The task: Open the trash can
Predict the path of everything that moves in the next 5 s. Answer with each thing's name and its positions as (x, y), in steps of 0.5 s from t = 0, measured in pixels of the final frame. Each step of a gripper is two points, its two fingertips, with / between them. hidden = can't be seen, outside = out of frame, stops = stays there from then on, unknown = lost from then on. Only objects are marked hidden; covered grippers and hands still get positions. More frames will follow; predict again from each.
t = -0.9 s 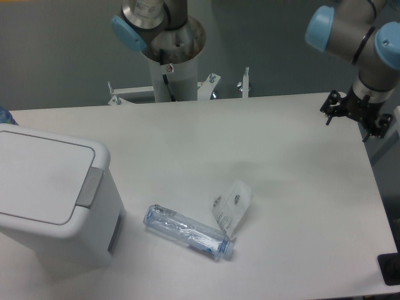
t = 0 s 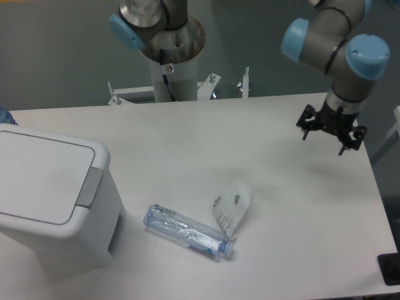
gripper: (337, 159)/(303, 146) (314, 176)/(278, 165) (281, 193)/(242, 185) (276, 197)/(237, 188) (252, 210)/(209, 202) (225, 209)/(180, 199) (181, 214)/(130, 199) (151, 213)/(101, 197) (142, 208)/(93, 194) (147, 211)/(99, 198) (141, 211)/(93, 198)

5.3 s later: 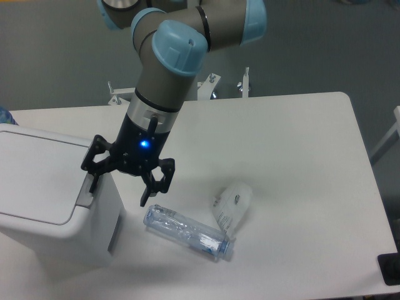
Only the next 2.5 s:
gripper: (138, 211)/(90, 198) (138, 213)/(91, 201) (139, 213)/(91, 200) (198, 212)/(149, 203) (277, 208)/(231, 203) (321, 197)/(278, 200)

